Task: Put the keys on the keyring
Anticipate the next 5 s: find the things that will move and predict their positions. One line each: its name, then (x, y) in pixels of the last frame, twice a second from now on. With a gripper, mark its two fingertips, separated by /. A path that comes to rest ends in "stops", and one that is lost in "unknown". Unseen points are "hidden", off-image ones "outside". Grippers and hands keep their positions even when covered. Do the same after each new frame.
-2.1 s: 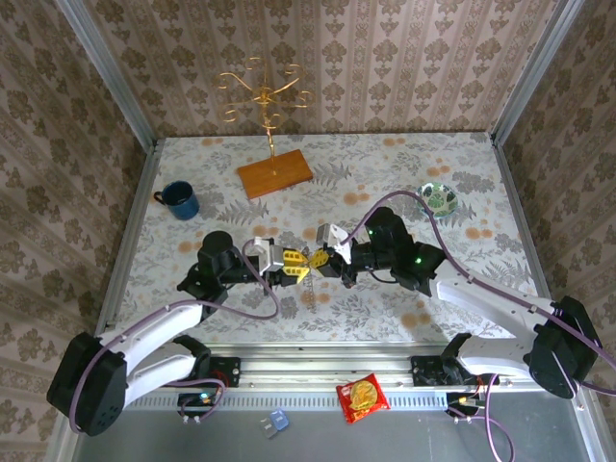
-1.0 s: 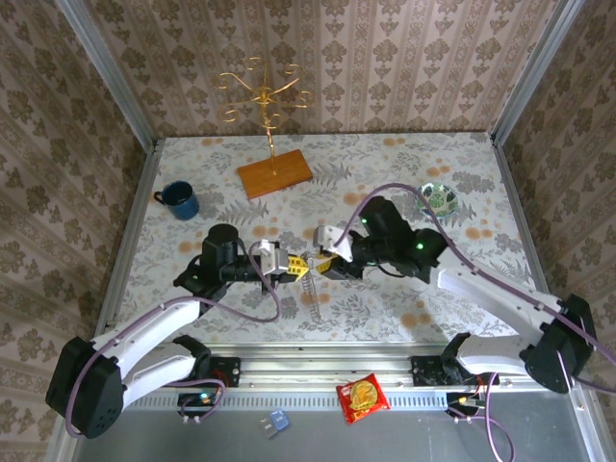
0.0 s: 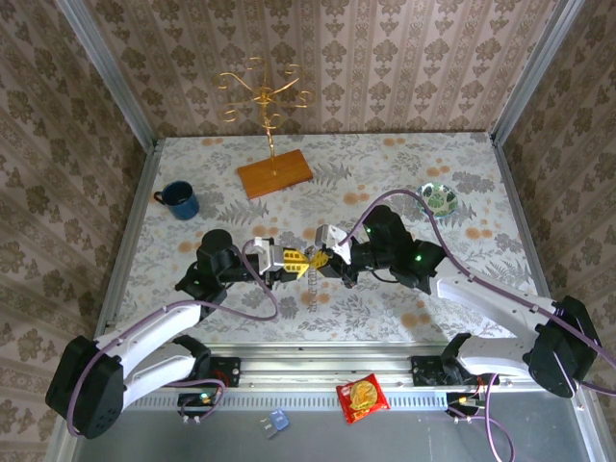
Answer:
key with black tag: hidden hidden hidden hidden hidden hidden hidden (374, 260) (354, 263) (327, 267) hidden
robot's right gripper: (312, 265)/(312, 264) (311, 269)/(311, 268) (339, 256)/(346, 243) (391, 250)/(406, 250) (417, 258)/(432, 267) (401, 266)/(413, 273) (402, 267)/(405, 269) (396, 262)/(397, 262) (352, 255)/(352, 255) (327, 264)/(328, 264) (340, 278)/(340, 277)

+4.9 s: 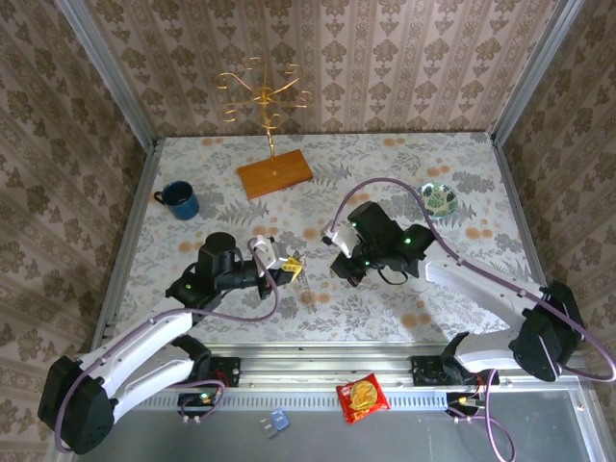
key with black tag: hidden (358, 292) (351, 285) (349, 282) (349, 282) (349, 282) (349, 282) (349, 283) (346, 280) (331, 263) (316, 263)
robot's right gripper: (333, 268)/(333, 267) (355, 290)/(356, 290) (350, 277)/(351, 277) (342, 269)/(347, 268) (345, 273)/(352, 270) (342, 272)/(349, 269) (342, 271)/(348, 269) (344, 273)/(346, 272) (344, 271)/(345, 271) (334, 253)/(334, 252) (318, 257)/(318, 256)

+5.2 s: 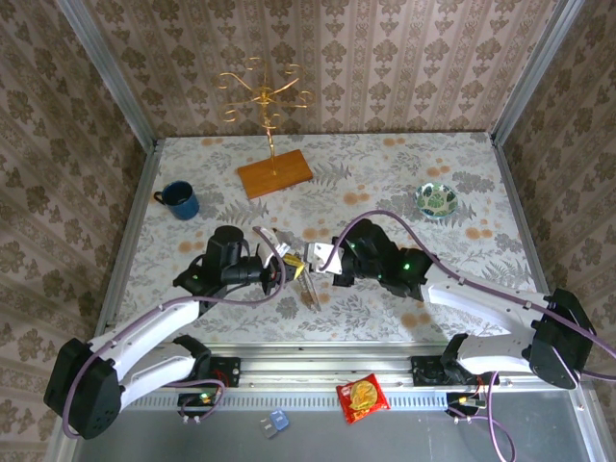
key with black tag: (310, 268) (306, 275) (303, 279) (305, 282) (307, 280) (314, 271) (316, 269) (316, 269) (316, 270) (314, 275) (314, 275)

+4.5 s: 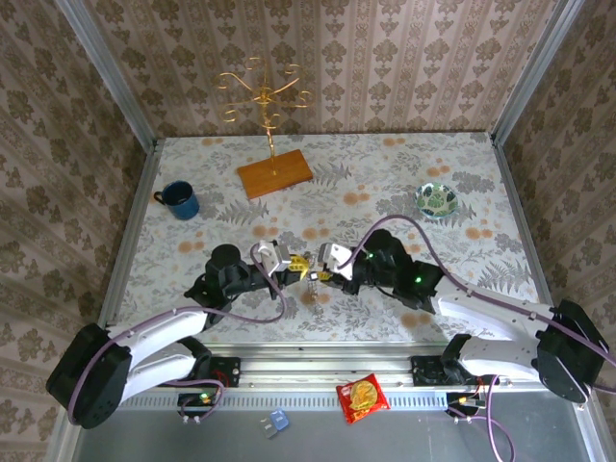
robot's right gripper: (318, 272)/(320, 264) (321, 266)/(324, 259) (315, 269)/(318, 261) (312, 268)/(314, 263) (313, 269)/(313, 268) (313, 270)/(313, 269) (317, 272)/(318, 263) (315, 270)/(316, 264) (315, 270)/(315, 270) (312, 274)/(312, 273) (320, 275)/(322, 262)

